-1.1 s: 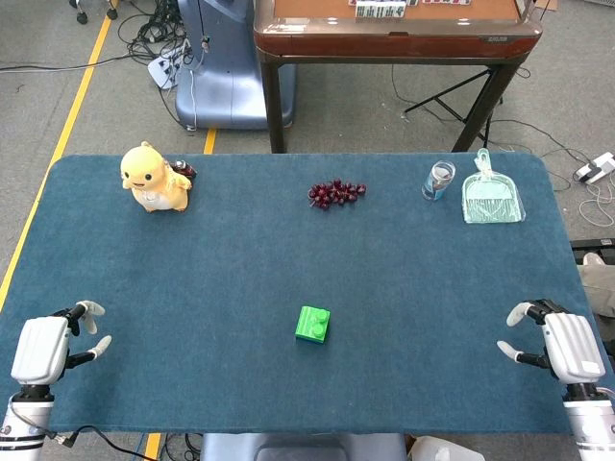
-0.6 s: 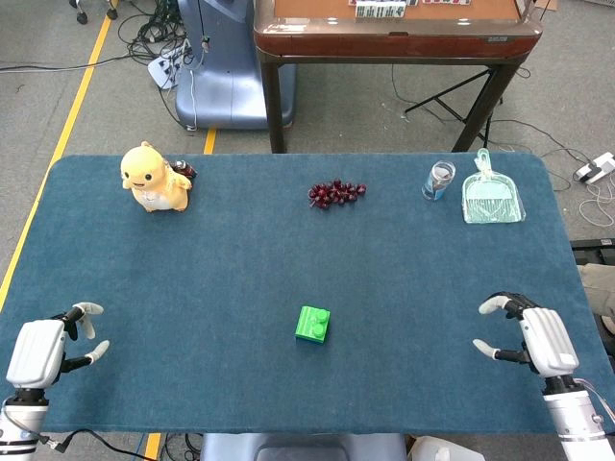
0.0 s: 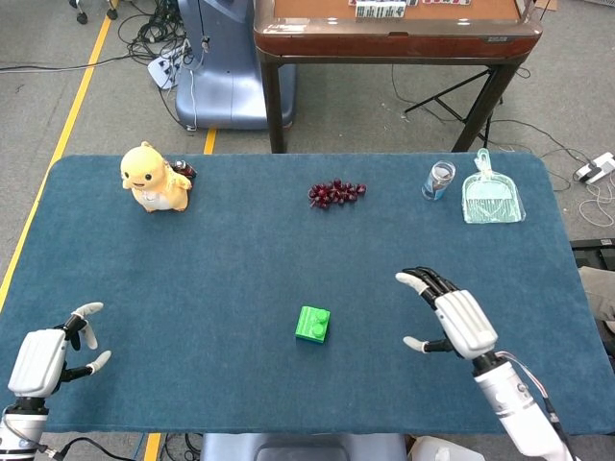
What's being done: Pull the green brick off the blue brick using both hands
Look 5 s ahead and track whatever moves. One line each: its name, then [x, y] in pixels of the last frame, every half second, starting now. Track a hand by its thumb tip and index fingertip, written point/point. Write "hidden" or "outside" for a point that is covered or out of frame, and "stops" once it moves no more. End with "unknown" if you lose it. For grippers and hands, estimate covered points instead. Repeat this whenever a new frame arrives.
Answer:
green toy brick: [312, 324] [312, 324] [312, 324] [312, 324] [312, 323] [315, 317] [320, 309] [321, 308] [322, 309] [325, 306] [338, 281]
blue toy brick: [312, 329] [312, 329] [312, 329] [312, 329] [312, 329] [315, 322] [319, 315] [320, 314] [320, 314] [322, 311] [328, 286]
left robot hand: [110, 352]/[102, 305] [106, 352]/[96, 307] [107, 353]/[97, 308] [109, 354]/[100, 310] [112, 357]/[103, 314] [115, 360]/[106, 317] [119, 361]/[111, 319] [120, 362]/[112, 320] [119, 361]/[111, 319] [124, 356]/[116, 313] [153, 325]/[147, 276]
right robot hand: [405, 339]/[397, 276] [356, 342]/[339, 279] [329, 346]/[307, 286] [317, 350]/[293, 290] [311, 348]/[288, 290] [317, 335]/[299, 277] [328, 324]/[314, 271] [329, 323]/[317, 280] [327, 326]/[315, 288] [329, 323]/[319, 288] [343, 301]/[336, 260]

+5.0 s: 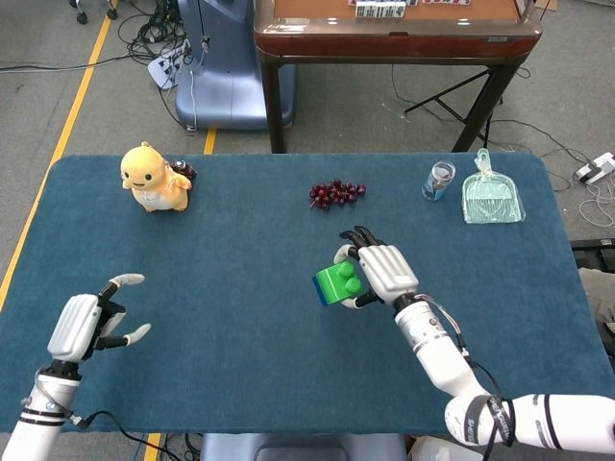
green toy brick: [338, 282] [339, 263] [310, 261] [287, 264] [274, 271] [269, 275] [270, 275] [282, 272] [332, 270] [340, 319] [332, 359]
blue toy brick: [329, 287] [326, 266] [295, 264] [271, 268] [259, 275] [255, 280] [255, 281] [254, 283] [255, 289] [277, 265] [311, 230]
left robot hand: [149, 327]/[143, 279] [209, 304]/[207, 247] [243, 303]/[244, 245] [256, 302]/[256, 246] [259, 303]/[258, 250] [261, 302]/[259, 255] [259, 302]/[257, 255] [257, 305]/[255, 259] [255, 310]/[256, 266] [245, 303]/[242, 246] [186, 303]/[174, 239]
right robot hand: [343, 302]/[335, 261] [343, 285]/[339, 239] [312, 284]/[310, 236] [288, 287]/[287, 240] [275, 294]/[273, 246] [270, 297]/[268, 251] [272, 298]/[270, 251] [284, 295]/[282, 248] [333, 286]/[336, 240] [362, 293]/[371, 222] [404, 298]/[410, 227]

